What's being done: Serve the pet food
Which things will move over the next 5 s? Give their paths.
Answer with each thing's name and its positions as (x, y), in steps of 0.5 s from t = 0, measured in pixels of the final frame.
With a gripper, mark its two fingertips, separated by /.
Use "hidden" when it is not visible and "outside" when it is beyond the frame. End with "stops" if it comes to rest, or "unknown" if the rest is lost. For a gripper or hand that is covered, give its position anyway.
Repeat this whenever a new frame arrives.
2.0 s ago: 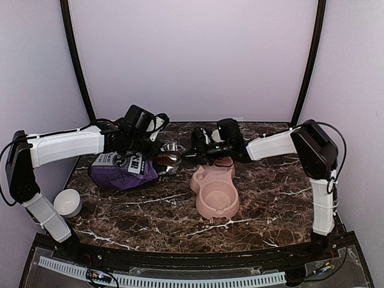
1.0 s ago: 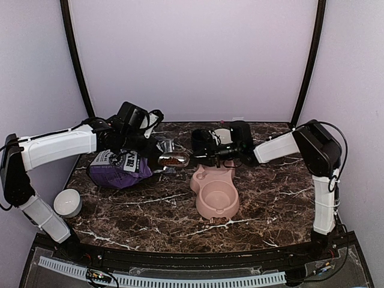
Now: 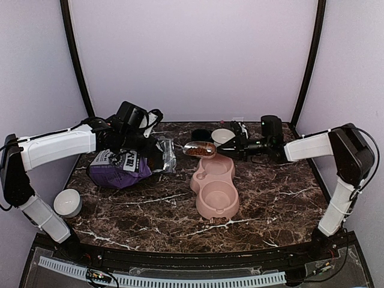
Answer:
metal scoop: (206, 149) (227, 148) (232, 154) (233, 155) (235, 151) (235, 150) (235, 149) (233, 152) (235, 156) (234, 149) (222, 144)
robot's right gripper: (218, 150)/(218, 151) (237, 149)/(237, 150) (241, 153)/(242, 154) (243, 154)/(244, 154) (244, 150)/(245, 150) (246, 148)/(247, 149) (243, 147)/(244, 148) (239, 150)/(241, 150) (239, 155)/(241, 155) (242, 150)/(243, 150) (231, 145)/(233, 145)

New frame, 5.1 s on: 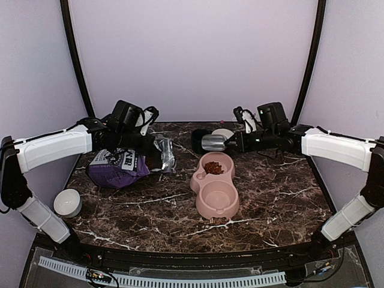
purple pet food bag: (128, 165) (132, 164) (136, 164) stops
metal scoop: (218, 143) (200, 148) (182, 153) (167, 157) (158, 160) (156, 161) (154, 162) (154, 162) (157, 160) (162, 157) (171, 152)
robot's left gripper: (151, 141)/(152, 141) (155, 141)/(156, 141) (164, 140)/(164, 140) (168, 141)/(169, 141) (168, 141)/(168, 141) (167, 141)/(167, 141) (165, 142)/(166, 142) (164, 140)/(165, 141) stops
robot's right gripper: (226, 144)/(227, 143) (199, 140)/(201, 140) (181, 153)/(183, 152) (173, 156)/(175, 155) (168, 159)/(169, 158) (166, 164)/(167, 163) (161, 167)/(162, 166) (162, 165)/(164, 165) (165, 161)/(166, 161) (170, 159)/(171, 160) (178, 151)/(179, 152)

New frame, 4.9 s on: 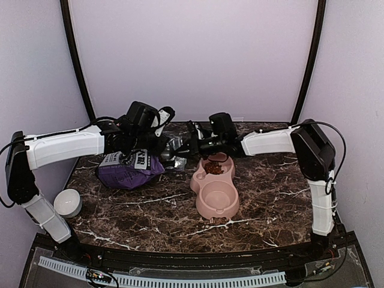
purple pet food bag: (137, 165) (137, 165) (137, 164) (136, 163) (134, 161) (134, 161) stops
metal scoop: (170, 152) (174, 149) (177, 148) (181, 148) (184, 148) (196, 146) (211, 145) (225, 147) (233, 149) (238, 146) (242, 145)
robot's left gripper: (164, 139)/(164, 139) (163, 138)/(164, 139) (162, 137)/(162, 137) (158, 134)/(159, 134) (157, 132)/(157, 132) (155, 131)/(155, 131) (153, 130)/(154, 130) (152, 129)/(152, 129) stops
robot's right gripper: (176, 153)/(178, 154) (181, 150)/(182, 151) (188, 149)/(189, 150) (191, 148)/(191, 150) (196, 148)/(196, 149) (207, 146)/(207, 148) (224, 143)/(225, 145) (239, 147)/(239, 149) (245, 151)/(246, 152) (249, 146)/(250, 147) (252, 145)/(253, 146)

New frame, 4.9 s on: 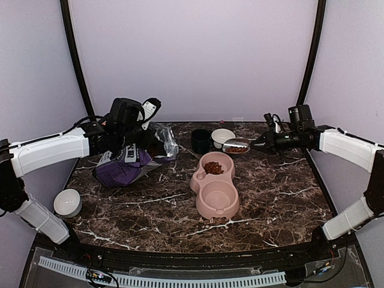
metal scoop: (242, 145) (243, 144) (242, 142) (241, 143) (240, 143) (239, 144) (234, 151) (223, 150) (215, 140) (206, 135) (187, 137)
robot's left gripper: (150, 128)/(150, 128) (150, 128)/(150, 128) (150, 128)/(150, 128) (149, 128)/(149, 128) (149, 128)/(149, 128) (149, 128)/(149, 128) (149, 128)/(149, 128) (148, 129)/(149, 129) (154, 133)/(154, 133) (156, 132)/(156, 132) (158, 134)/(159, 134)
robot's right gripper: (251, 145)/(253, 146) (252, 144)/(254, 145) (251, 142)/(253, 143) (250, 145)/(251, 145) (248, 143)/(249, 143) (246, 143)/(248, 143) (238, 150)/(241, 150) (230, 147)/(232, 147) (223, 140)/(225, 140) (216, 135)/(218, 135) (194, 136)/(196, 136)

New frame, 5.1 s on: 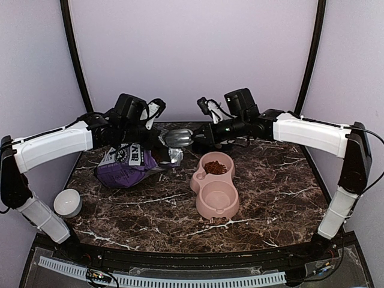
metal scoop: (184, 137) (166, 152) (153, 157) (150, 162) (150, 165) (152, 165) (154, 164) (157, 161) (160, 156) (164, 149) (168, 145)
robot's right gripper: (192, 138)/(194, 137) (174, 152)/(176, 152) (164, 158)/(166, 157) (161, 164)/(162, 163) (158, 171)/(159, 170) (160, 170)/(161, 170) (164, 166)/(165, 166) (167, 162)/(168, 162) (167, 155)/(168, 156) (170, 149)/(171, 150) (178, 146)/(179, 147)

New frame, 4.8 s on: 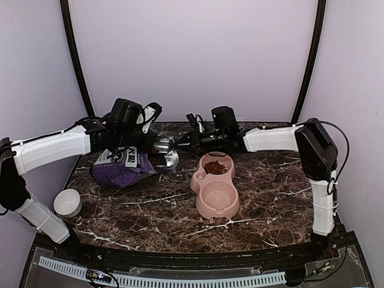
purple pet food bag: (130, 162) (129, 162) (129, 161) (129, 161) (129, 161) (132, 164) (137, 169) stops
metal scoop: (166, 145) (169, 145) (177, 144) (194, 142) (214, 144) (226, 144) (231, 145) (229, 152) (225, 154) (208, 156) (189, 162)
robot's left gripper: (155, 137)/(155, 137) (153, 135)/(154, 136) (151, 133)/(152, 134) (151, 133)/(151, 133) (151, 133)/(151, 133) (155, 137)/(155, 137) (169, 154)/(169, 155) (171, 161)/(171, 161) (170, 162)/(170, 162) (169, 160)/(169, 160) (168, 159)/(168, 159)
robot's right gripper: (175, 146)/(176, 147) (179, 147)/(180, 149) (186, 144)/(186, 146) (207, 142)/(208, 143) (226, 144)/(226, 145) (236, 146)/(237, 147) (239, 142)/(241, 142) (237, 154)/(239, 154) (232, 155)/(234, 155) (214, 158)/(216, 158) (197, 161)/(199, 161)

